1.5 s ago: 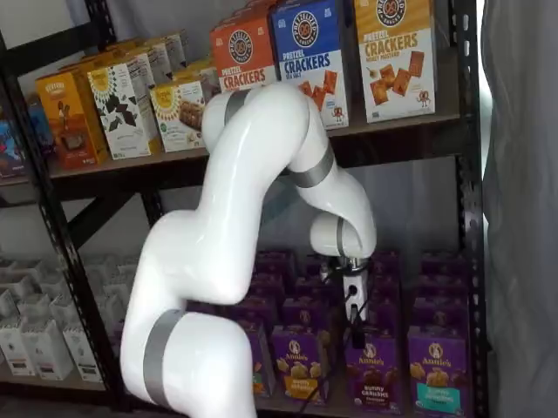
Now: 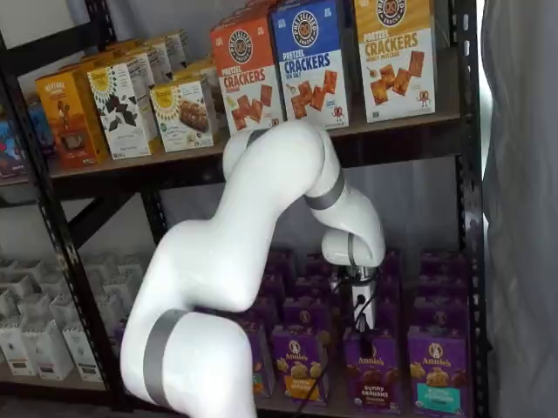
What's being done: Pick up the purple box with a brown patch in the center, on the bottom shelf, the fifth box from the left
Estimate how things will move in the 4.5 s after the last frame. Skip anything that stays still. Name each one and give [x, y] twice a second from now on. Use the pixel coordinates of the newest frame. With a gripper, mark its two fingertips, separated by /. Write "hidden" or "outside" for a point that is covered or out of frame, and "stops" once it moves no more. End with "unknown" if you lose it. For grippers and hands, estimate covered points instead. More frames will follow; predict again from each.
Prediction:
purple chocolate Bunny Grahams box: [373, 370] [373, 370] [373, 370] [373, 370] [372, 370] [371, 372] [370, 373] [365, 373] [354, 373] [344, 376]
gripper: [366, 351]/[369, 326] [368, 362]/[371, 336] [369, 362]/[371, 340] [368, 359]/[369, 342] [367, 357]/[369, 346] [367, 357]/[368, 347] [366, 357]/[367, 347] [361, 354]/[363, 344] [349, 354]/[351, 344] [337, 356]/[340, 345]

